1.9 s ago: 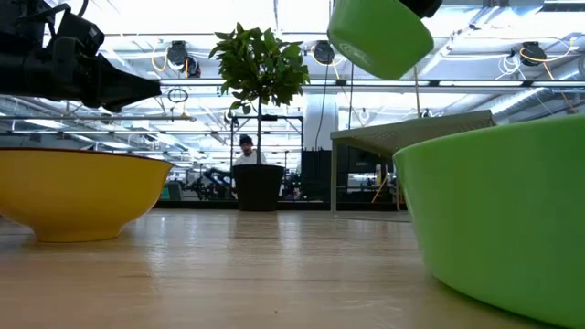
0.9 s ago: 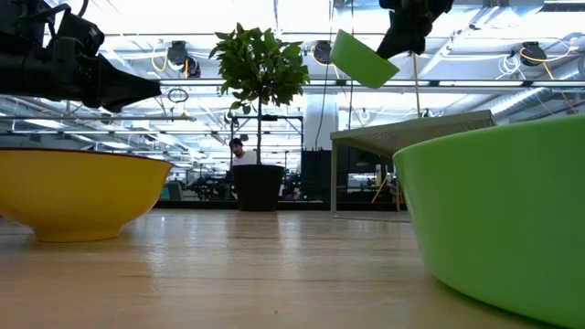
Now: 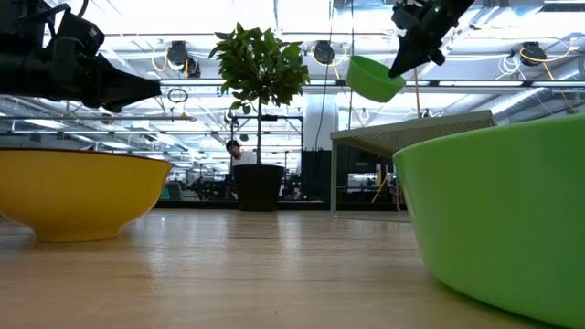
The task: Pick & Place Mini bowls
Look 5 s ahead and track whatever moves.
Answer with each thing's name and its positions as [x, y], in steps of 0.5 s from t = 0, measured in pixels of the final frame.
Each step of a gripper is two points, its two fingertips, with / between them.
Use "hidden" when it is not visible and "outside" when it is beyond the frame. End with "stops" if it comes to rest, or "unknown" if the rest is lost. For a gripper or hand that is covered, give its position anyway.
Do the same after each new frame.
small green bowl: [375, 79] [382, 86] [389, 90] [396, 94] [400, 96] [410, 100] [421, 103] [429, 105] [431, 114] [425, 120] [425, 120]
robot's right gripper: [393, 74]/[393, 74] [401, 79]/[401, 79] [408, 82]/[408, 82] [414, 85]/[414, 85] [421, 87]/[421, 87] [429, 92]/[429, 92] [441, 92]/[441, 92] [448, 93]/[448, 93] [450, 101]/[450, 101] [446, 111]/[446, 111] [433, 103]/[439, 104]

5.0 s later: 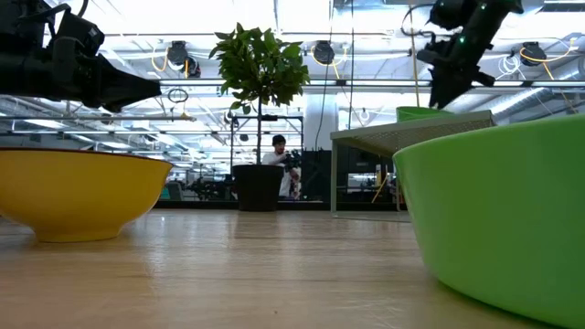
robot's right gripper: [433, 103]/[439, 104] [401, 73]/[406, 75] [397, 99]/[397, 99] [400, 109]/[400, 109] [403, 80]/[403, 80] [375, 17]/[375, 17] outside outside outside/[445, 22] [556, 31]/[498, 80] [494, 112]/[452, 130]

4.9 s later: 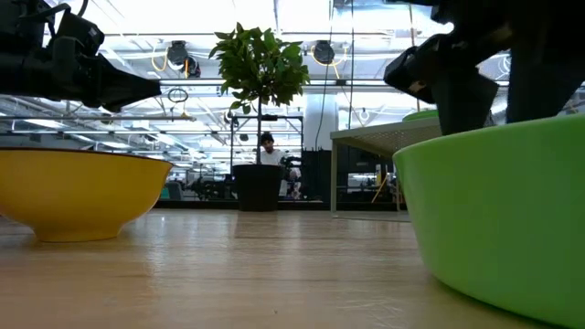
small green bowl: [539, 219] [536, 196] [498, 214] [431, 208] [420, 207] stops
robot's right gripper: [505, 110]/[462, 129] [489, 152]/[451, 163] [433, 179]/[411, 176] [392, 168]/[385, 165] [420, 133]/[417, 140] [423, 158]/[421, 164] [424, 177]/[420, 181] [418, 178]/[415, 183] stops

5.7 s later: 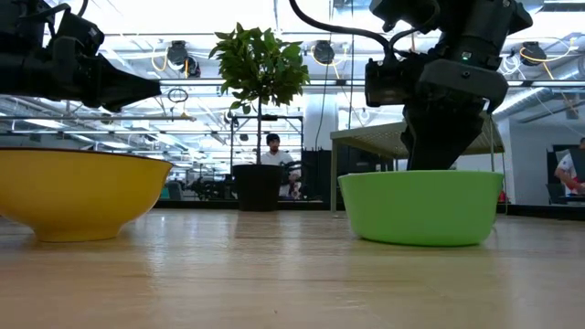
small green bowl: [420, 207] [420, 207] [420, 207] [422, 207] [421, 207] [419, 207] [412, 207] [411, 207] [402, 171] [400, 38] [388, 27]
robot's right gripper: [414, 178]/[412, 182] [413, 178]/[412, 182] [413, 179]/[413, 181] [413, 179]/[413, 181] [412, 179]/[412, 180] [405, 177]/[405, 177] [396, 172]/[396, 172] [394, 172]/[394, 172] [385, 145]/[385, 145] [379, 64]/[379, 64] [376, 47]/[376, 47]

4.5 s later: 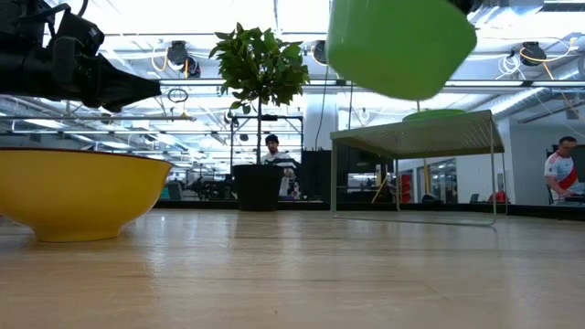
small green bowl: [400, 38] [388, 27] [380, 39] [372, 50] [368, 59] [382, 59] [390, 44] [405, 67] [419, 88] [432, 98] [435, 107]
robot's right gripper: [379, 64]/[379, 64] [376, 47]/[376, 47] [370, 56]/[370, 56] [376, 52]/[376, 52] [381, 59]/[381, 59] [396, 59]/[396, 59] [406, 33]/[406, 33] [424, 64]/[424, 64] [436, 80]/[436, 80] [450, 87]/[450, 87] [452, 99]/[452, 99]

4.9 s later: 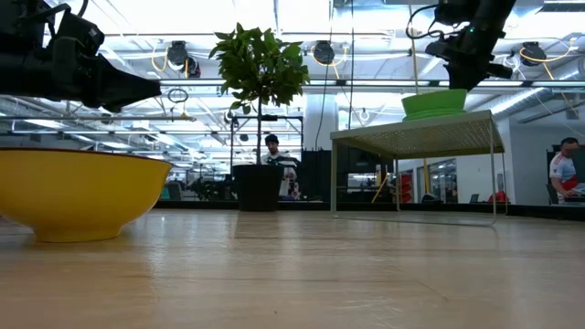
small green bowl: [435, 105] [436, 117] stops
robot's right gripper: [451, 98]/[451, 98] [452, 110]/[452, 110] [453, 112]/[453, 112] [451, 111]/[454, 112] [440, 103]/[447, 105] [416, 70]/[421, 74] [424, 99]/[424, 99] [426, 127]/[426, 127] [426, 133]/[426, 133] [432, 102]/[433, 102] [433, 49]/[433, 49]

